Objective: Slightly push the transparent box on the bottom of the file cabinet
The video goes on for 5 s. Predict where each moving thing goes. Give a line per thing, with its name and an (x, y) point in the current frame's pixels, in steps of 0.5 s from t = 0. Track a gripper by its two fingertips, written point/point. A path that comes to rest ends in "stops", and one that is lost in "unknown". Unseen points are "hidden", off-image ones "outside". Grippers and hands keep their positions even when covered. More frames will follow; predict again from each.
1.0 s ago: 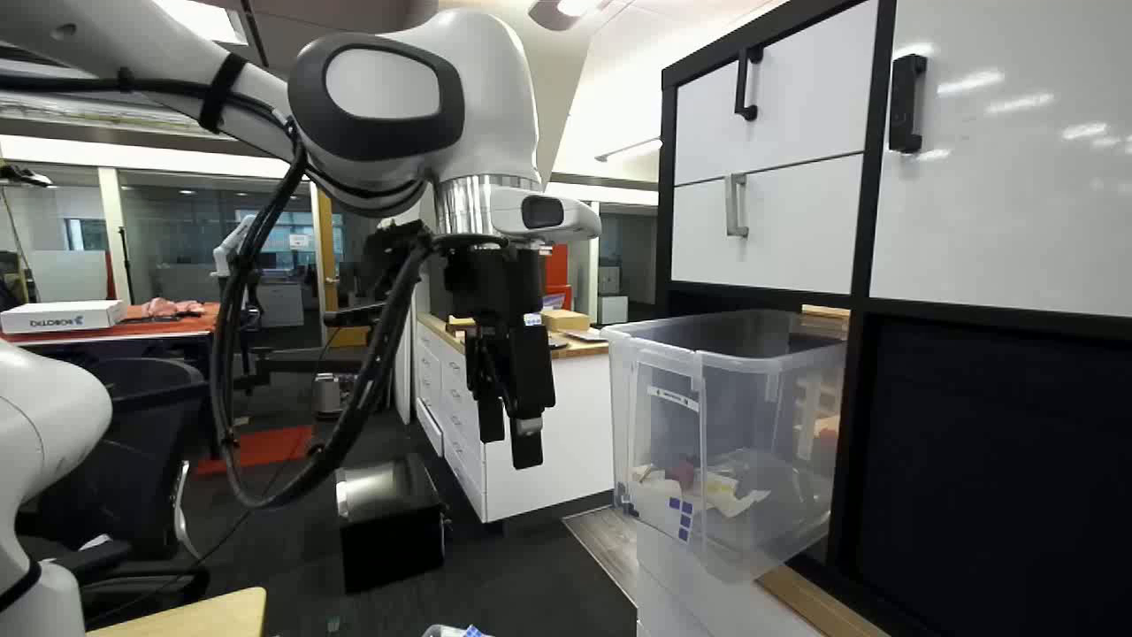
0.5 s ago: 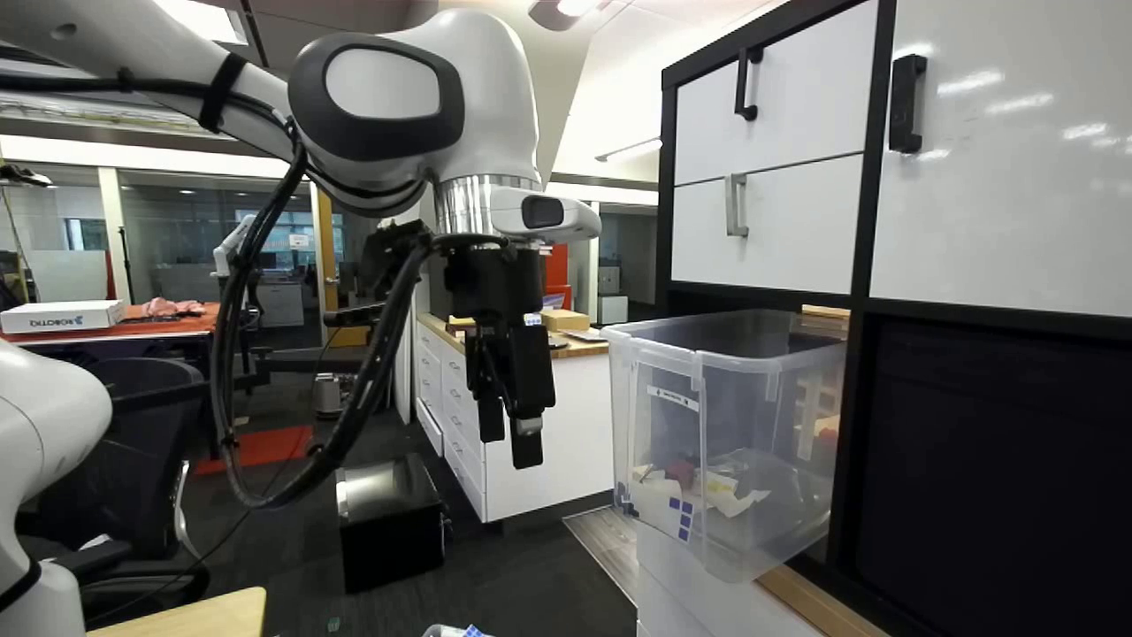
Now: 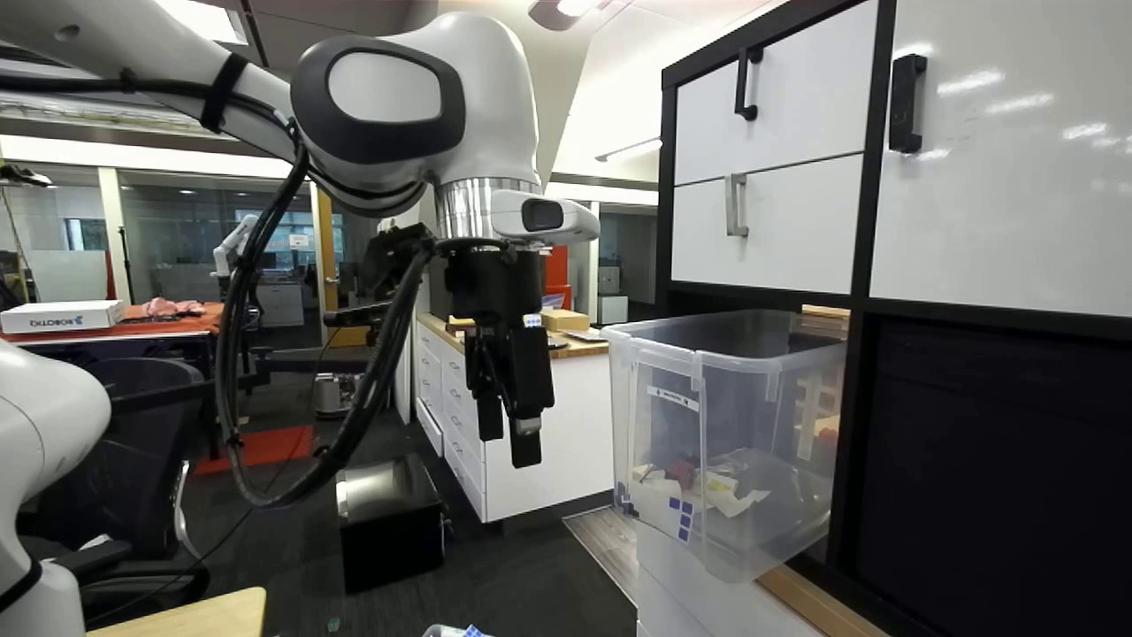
transparent plastic box: (736, 434) (736, 434) (736, 434) (736, 434) (736, 434) (736, 434) (738, 434) (744, 428) (757, 422) (771, 417) (782, 414)
gripper: (528, 462)/(495, 440) (556, 455)/(520, 430) (606, 445)/(563, 424) (623, 442)/(578, 421) (642, 438)/(596, 419) (655, 431)/(607, 415) (660, 420)/(613, 407) (662, 415)/(615, 402) (670, 405)/(624, 394) (688, 400)/(642, 391) (704, 397)/(658, 388)

